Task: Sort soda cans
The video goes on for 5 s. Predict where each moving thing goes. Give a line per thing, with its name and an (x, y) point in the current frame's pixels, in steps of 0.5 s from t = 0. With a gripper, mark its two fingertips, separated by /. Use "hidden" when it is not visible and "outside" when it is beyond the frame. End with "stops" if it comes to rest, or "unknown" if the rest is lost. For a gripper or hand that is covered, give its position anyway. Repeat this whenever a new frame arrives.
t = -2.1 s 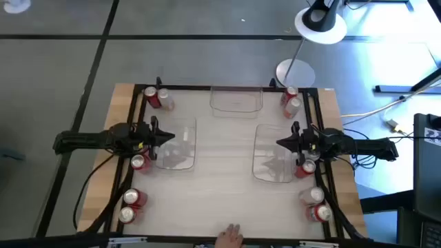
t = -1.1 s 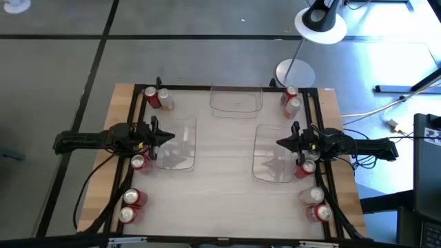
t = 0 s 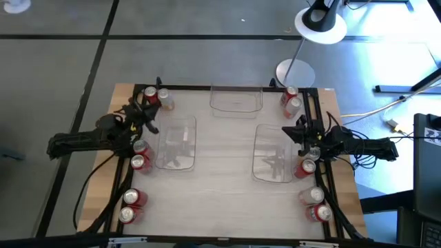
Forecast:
robot's left gripper: (161, 100)/(161, 100) (164, 75)/(164, 75) (167, 63)/(167, 63) (164, 64)/(173, 70) (161, 80)/(171, 86) (161, 86)/(171, 93) (161, 92)/(169, 99) (161, 93)/(168, 102) (163, 92)/(170, 100) (163, 92)/(170, 100) (159, 91)/(169, 102)
robot's right gripper: (282, 127)/(282, 127) (287, 115)/(287, 115) (294, 108)/(294, 108) stops

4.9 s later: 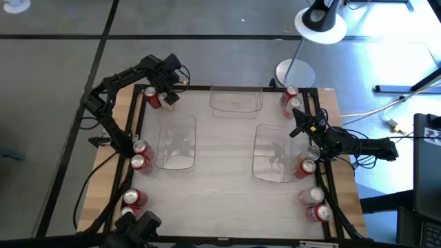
silver and orange can: (167, 101) (166, 100) (164, 100) (163, 97) (171, 96) (172, 122) (176, 135) (174, 135) stops
robot's left gripper: (160, 91)/(169, 101) (158, 93)/(168, 104) (160, 97)/(168, 107) (161, 93)/(168, 101) (160, 95)/(167, 104) (161, 122)/(167, 131) (164, 130)/(171, 138) (165, 129)/(173, 140) (165, 116)/(173, 129) (169, 101)/(177, 113) (170, 94)/(179, 106)
robot's right gripper: (293, 109)/(293, 109) (293, 109)/(293, 109) (293, 109)/(293, 109) (293, 109)/(293, 109) (293, 109)/(293, 109) (293, 109)/(293, 109) (293, 109)/(293, 109) (290, 111)/(290, 111) (294, 106)/(299, 103) (302, 92)/(317, 87) (297, 92)/(309, 88)

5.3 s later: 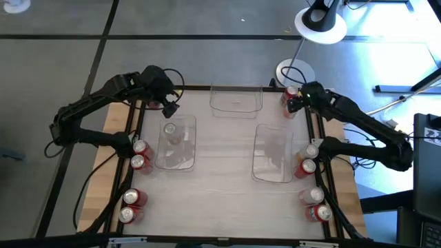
silver and coral-red can: (292, 108) (292, 108) (292, 108) (292, 108) (292, 108) (292, 106) (285, 103) (267, 107) (245, 112) (224, 114) (204, 116)
robot's left gripper: (170, 93)/(179, 106) (170, 93)/(179, 106) (170, 93)/(179, 106) (170, 94)/(179, 106) (170, 94)/(178, 107) (170, 93)/(178, 107) (170, 94)/(178, 107) (171, 94)/(179, 107) (177, 98)/(184, 111) (175, 101)/(183, 114) (166, 100)/(174, 112)
robot's right gripper: (294, 98)/(306, 95) (295, 97)/(307, 95) (289, 100)/(304, 97) (287, 103)/(303, 99) (286, 108)/(301, 104) (289, 106)/(300, 102) (286, 101)/(297, 97) (266, 107)/(274, 99) (239, 121)/(243, 110) (222, 121)/(225, 110) (203, 118)/(207, 107)

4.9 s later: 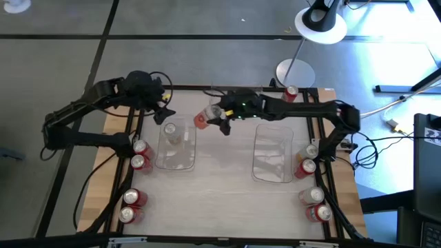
silver and coral-red can: (207, 116) (194, 122) (190, 128) (189, 130) (189, 130) (189, 129) (191, 128) (191, 129) (189, 129) stops
robot's right gripper: (207, 119)/(210, 108) (194, 124)/(197, 112) (190, 131)/(192, 119) (190, 134)/(192, 121) (189, 133)/(192, 120) (189, 133)/(192, 119) (189, 130)/(193, 117) (189, 131)/(193, 117) (190, 133)/(193, 117) (204, 130)/(206, 114) (244, 134)/(251, 120)

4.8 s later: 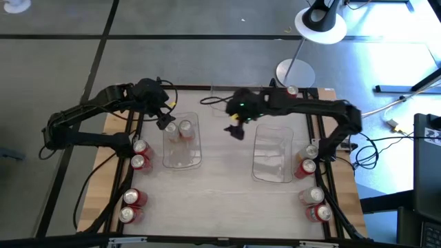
silver and orange can: (307, 154) (307, 154) (307, 154) (307, 154) (307, 154) hidden hidden (286, 133) (236, 138) (209, 141) (201, 142)
robot's left gripper: (167, 106)/(175, 119) (167, 106)/(175, 119) (167, 106)/(175, 119) (167, 106)/(175, 119) (169, 105)/(176, 118) (169, 105)/(176, 118) (169, 105)/(176, 118) (169, 105)/(176, 118) (172, 113)/(178, 127) (175, 127)/(178, 141) (179, 141)/(179, 143)
robot's right gripper: (227, 130)/(231, 115) (273, 147)/(284, 135) (291, 149)/(305, 138) (302, 155)/(314, 143) (303, 159)/(314, 147) (304, 159)/(313, 149) (302, 151)/(310, 143) (291, 136)/(300, 128) (238, 141)/(243, 129) (210, 144)/(214, 132) (201, 144)/(204, 132)

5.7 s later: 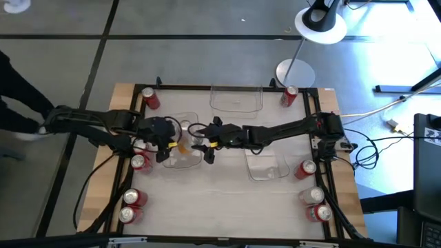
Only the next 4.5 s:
robot's right gripper: (192, 144)/(196, 133) (191, 145)/(194, 133) (193, 148)/(196, 136) (190, 147)/(195, 132) (218, 158)/(221, 141) (263, 172)/(272, 156) (293, 184)/(307, 172) (307, 195)/(323, 188) (305, 199)/(321, 194) (303, 200)/(315, 196)

